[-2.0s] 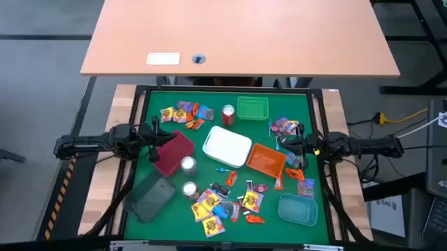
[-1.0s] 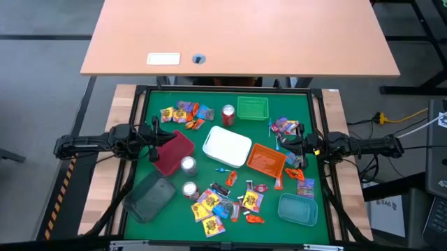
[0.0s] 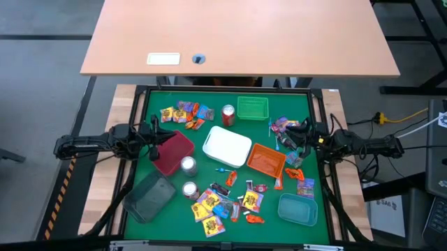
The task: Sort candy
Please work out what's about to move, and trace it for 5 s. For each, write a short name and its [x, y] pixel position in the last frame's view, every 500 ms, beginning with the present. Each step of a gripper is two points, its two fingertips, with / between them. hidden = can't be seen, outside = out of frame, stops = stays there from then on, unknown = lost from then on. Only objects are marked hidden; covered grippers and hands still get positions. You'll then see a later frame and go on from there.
purple candy packet: [281, 123] [281, 123] [281, 123] [281, 123] [281, 123] [281, 123] [281, 122] [275, 105] [268, 99] [260, 99] [253, 102]
robot's left gripper: [177, 133]/[177, 133] [176, 129]/[176, 132] [176, 128]/[176, 133] [176, 128]/[176, 133] [176, 128]/[176, 133] [176, 128]/[176, 133] [176, 128]/[176, 133] [176, 128]/[176, 133] [176, 128]/[176, 132] [172, 120]/[173, 124] [172, 119]/[173, 124]
robot's right gripper: [286, 131]/[286, 127] [290, 115]/[296, 107] [287, 106]/[296, 100] [285, 111]/[293, 106] [280, 121]/[287, 116] [280, 121]/[285, 119] [282, 119]/[282, 119] [276, 100]/[276, 100] [264, 96]/[264, 96] [259, 97]/[260, 97] [255, 97]/[258, 94]

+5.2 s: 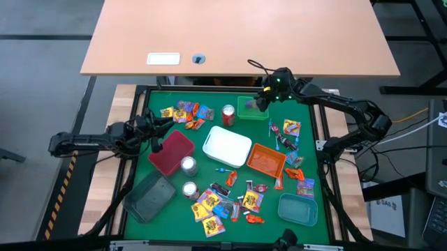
blue candy packet: [205, 112] [205, 112] [205, 112] [205, 112] [205, 112] [205, 112] [206, 106] [217, 93] [226, 92] [237, 95] [256, 100]
robot's left gripper: [174, 119]/[175, 123] [187, 106]/[189, 110] [205, 100]/[207, 103] [206, 107]/[208, 109] [206, 113]/[208, 116] [207, 114]/[207, 115] [208, 106]/[208, 106] [218, 94]/[218, 94] [228, 96]/[228, 96] [239, 98]/[239, 98] [258, 102]/[258, 102]
robot's right gripper: [254, 98]/[258, 93] [254, 98]/[258, 93] [254, 98]/[258, 94] [254, 98]/[258, 94] [254, 98]/[258, 94] [254, 97]/[258, 93] [259, 96]/[262, 91] [267, 98]/[270, 93] [267, 98]/[271, 93] [267, 98]/[271, 93] [276, 100]/[280, 95]

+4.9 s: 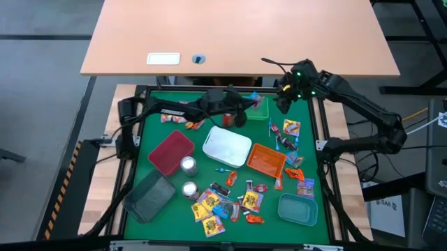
blue candy packet: [256, 100] [257, 100] [254, 106] [252, 109] stops
orange and white candy bar: [292, 128] [292, 128] [292, 128] [292, 128] [292, 128] [292, 128] [290, 127] [288, 125] [280, 139] [282, 166] [288, 191]
robot's right gripper: [274, 99]/[277, 94] [282, 105]/[285, 100] [284, 117]/[287, 112] [289, 128]/[292, 122] [293, 130]/[295, 124] [294, 130]/[295, 125] [295, 128]/[295, 128] [292, 124]/[292, 124] [282, 142]/[282, 141] [286, 168]/[286, 168] [292, 196]/[292, 195]

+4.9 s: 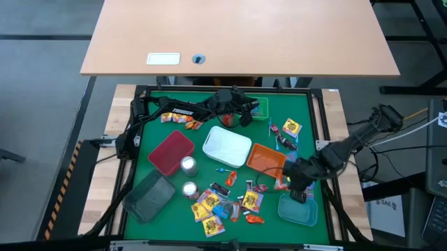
orange and white candy bar: [287, 187] [294, 208] [296, 211] [300, 219] stops
robot's left gripper: [258, 100]/[259, 104] [258, 100]/[259, 104] [257, 100]/[259, 104] [258, 102]/[260, 106] [259, 102]/[260, 106] [233, 92]/[235, 97] [194, 87]/[197, 90] [195, 96]/[198, 98] [197, 103]/[200, 105] [196, 105]/[199, 107] [199, 107]/[199, 107]
robot's right gripper: [290, 190]/[290, 189] [299, 210]/[299, 209] [303, 214]/[303, 212] [299, 207]/[300, 202] [287, 171]/[288, 166] [282, 149]/[284, 144] [282, 144]/[284, 139] stops

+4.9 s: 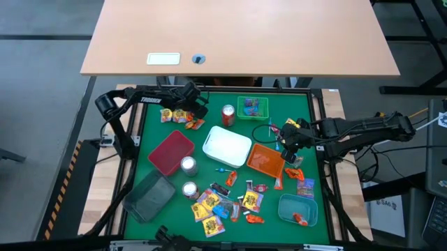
orange wrapped candy: hidden hidden [211, 102] [225, 119] [226, 129] [227, 130] [228, 130] [230, 131] [240, 143] [264, 174] [288, 204]
robot's left gripper: [198, 106]/[199, 107] [201, 101]/[201, 102] [216, 99]/[216, 99] [229, 117]/[229, 117] [230, 125]/[230, 125] [230, 126]/[230, 126] [230, 126]/[230, 126] [230, 125]/[230, 128] [228, 118]/[229, 125] [225, 114]/[227, 121] [221, 109]/[224, 115]
robot's right gripper: [282, 144]/[284, 140] [274, 143]/[276, 138] [258, 128]/[261, 124] [242, 125]/[245, 120] [229, 133]/[231, 128] [227, 133]/[228, 128] [228, 131]/[228, 130] [228, 131]/[228, 130] [246, 137]/[246, 137] [283, 192]/[283, 192] [298, 210]/[298, 209]

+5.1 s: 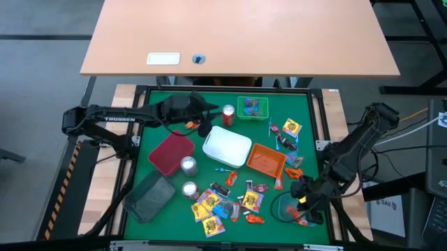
yellow candy packet: hidden [167, 114] [167, 114] hidden hidden [175, 108] [175, 120] [176, 135] [177, 150] stops
robot's left gripper: [219, 107]/[221, 112] [181, 102]/[186, 105] [165, 111]/[170, 114] [164, 118]/[168, 120] [168, 119]/[168, 119] [176, 113]/[176, 113] [185, 119]/[185, 119] [173, 149]/[173, 149] [172, 146]/[173, 147] [181, 119]/[185, 122] [178, 114]/[182, 116]
robot's right gripper: [298, 211]/[298, 208] [300, 212]/[300, 206] [288, 200]/[287, 193] [275, 180]/[274, 174] [271, 167]/[270, 160] [271, 161]/[270, 154] stops

